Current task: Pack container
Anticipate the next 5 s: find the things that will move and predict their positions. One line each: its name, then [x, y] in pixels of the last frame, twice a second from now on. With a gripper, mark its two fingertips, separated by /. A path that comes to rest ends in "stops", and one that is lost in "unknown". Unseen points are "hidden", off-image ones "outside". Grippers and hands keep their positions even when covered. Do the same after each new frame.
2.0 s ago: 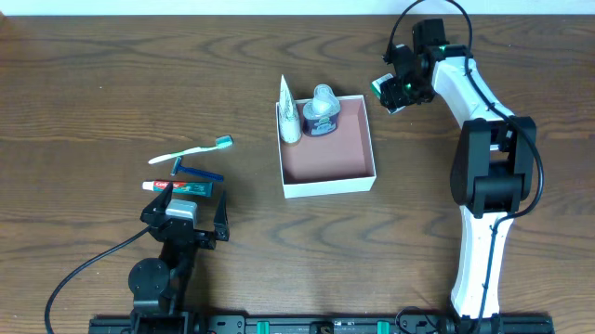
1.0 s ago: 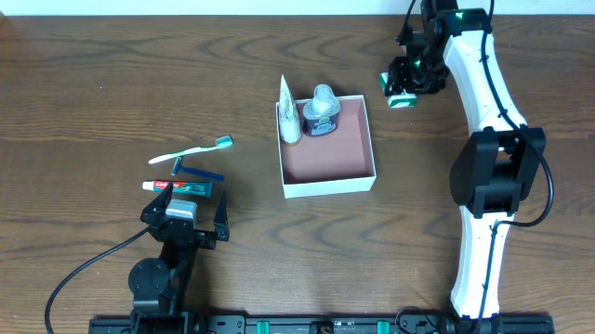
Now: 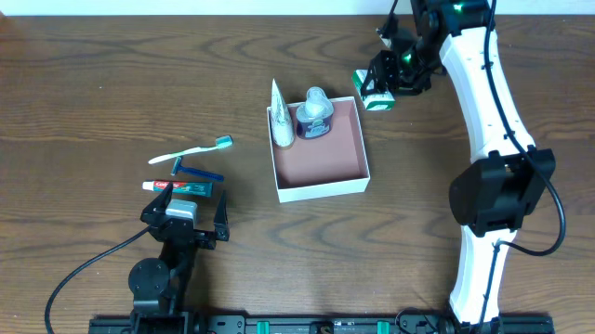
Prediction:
green and white soap packet: [374, 90] [350, 104] [355, 118] [340, 135] [339, 138] [339, 138] [341, 139] [343, 139] stops
robot's right gripper: [364, 92]/[382, 93] [340, 106]/[359, 106] [345, 120]/[363, 121] [338, 118]/[365, 119] [338, 119]/[365, 119] [351, 126]/[378, 124] [360, 137]/[385, 135] [365, 139]/[390, 137] [368, 138]/[391, 138] [355, 156]/[379, 152] [353, 160]/[375, 156]

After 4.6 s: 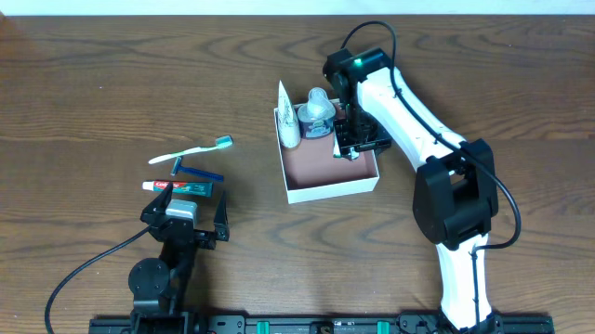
white lotion tube: [287, 117] [287, 117] [286, 114] [285, 109] [284, 106] stops
robot's left gripper: [173, 188]/[225, 198] [173, 188]/[225, 198] [173, 188]/[225, 198] [173, 188]/[225, 198] [173, 188]/[225, 198] [173, 188]/[225, 198] [173, 188]/[225, 198] [173, 188]/[225, 198] [173, 188]/[225, 198] [173, 187]/[224, 198] [161, 182]/[212, 184]
robot's right gripper: [352, 159]/[376, 154] [352, 158]/[373, 155] [364, 148]/[370, 148] [363, 144]/[363, 144] [354, 141]/[369, 143] [354, 141]/[374, 142] [361, 116]/[391, 116] [467, 67]/[520, 82] [540, 79]/[593, 109] stops

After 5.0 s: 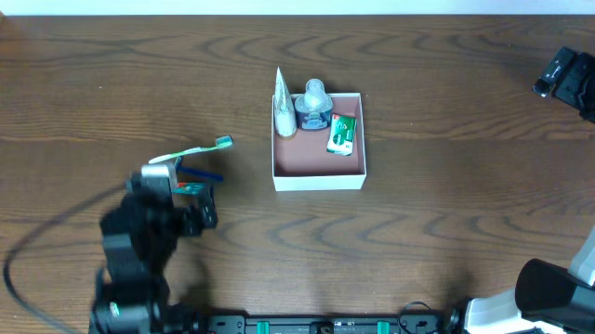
red and teal toothpaste tube: [178, 187] [178, 187] [178, 187] [178, 187] [175, 191] [167, 197] [167, 200] [176, 195] [194, 154] hidden hidden
robot's left gripper: [161, 182]/[212, 184] [207, 174]/[244, 171] [176, 195]/[213, 171] [163, 204]/[190, 171] [164, 216]/[188, 184] [154, 212]/[173, 190] [160, 204]/[167, 197] [177, 199]/[179, 197] [180, 145]/[182, 143] [266, 137]/[269, 139] [338, 146]/[339, 148]

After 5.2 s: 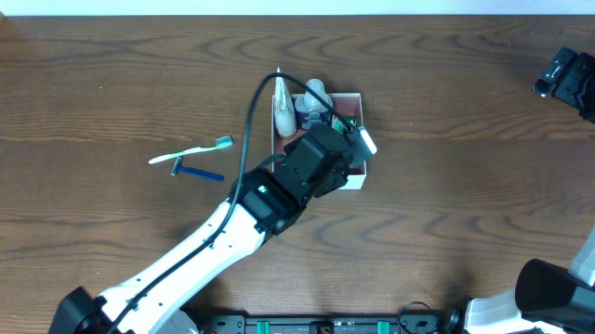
robot's left gripper: [344, 148]/[345, 149] [329, 153]/[330, 156] [331, 130]/[337, 166] [311, 132]/[355, 176] [140, 138]/[196, 121] [176, 159]/[220, 138] [184, 176]/[218, 150] [187, 185]/[215, 160] [184, 184]/[210, 163] [187, 189]/[211, 170] [197, 180]/[208, 172]

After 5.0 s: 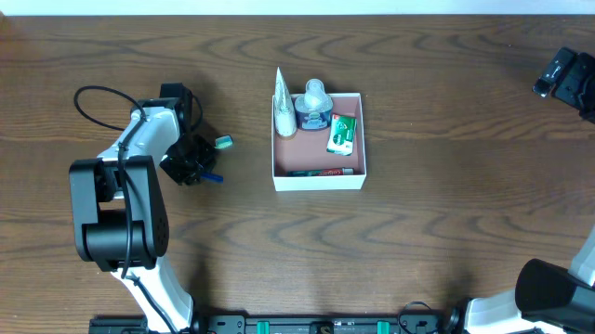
blue razor: [196, 172] [194, 173] [192, 175] hidden hidden hidden hidden hidden [323, 159] stops
robot's left gripper: [197, 180]/[208, 172] [201, 177]/[203, 177] [197, 181]/[198, 180] [249, 129]/[250, 130] [317, 129]/[318, 130] [329, 157]/[329, 158] [328, 140]/[331, 170] [327, 111]/[349, 153] [211, 96]/[267, 113] [144, 114]/[189, 102] [162, 129]/[202, 130]

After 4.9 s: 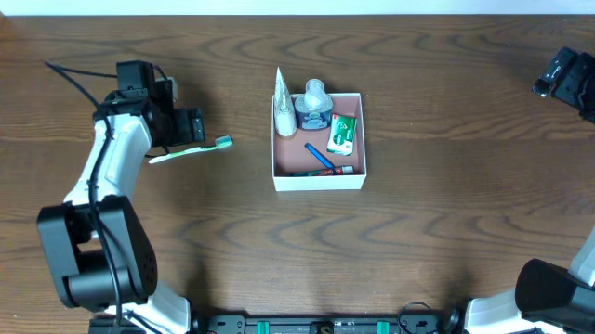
green and white toothbrush: [191, 150] [191, 150] [191, 150] [190, 146] [190, 141] [209, 117] [276, 124] [319, 142] hidden hidden hidden
robot's left gripper: [161, 131]/[202, 127] [167, 130]/[204, 145] [177, 143]/[204, 156] [191, 148]/[193, 149] [192, 153]/[192, 153] [195, 111]/[196, 111] [287, 126]/[288, 126] [333, 147]/[333, 148] [327, 147]/[328, 148] [320, 142]/[320, 144] [325, 129]/[325, 162]

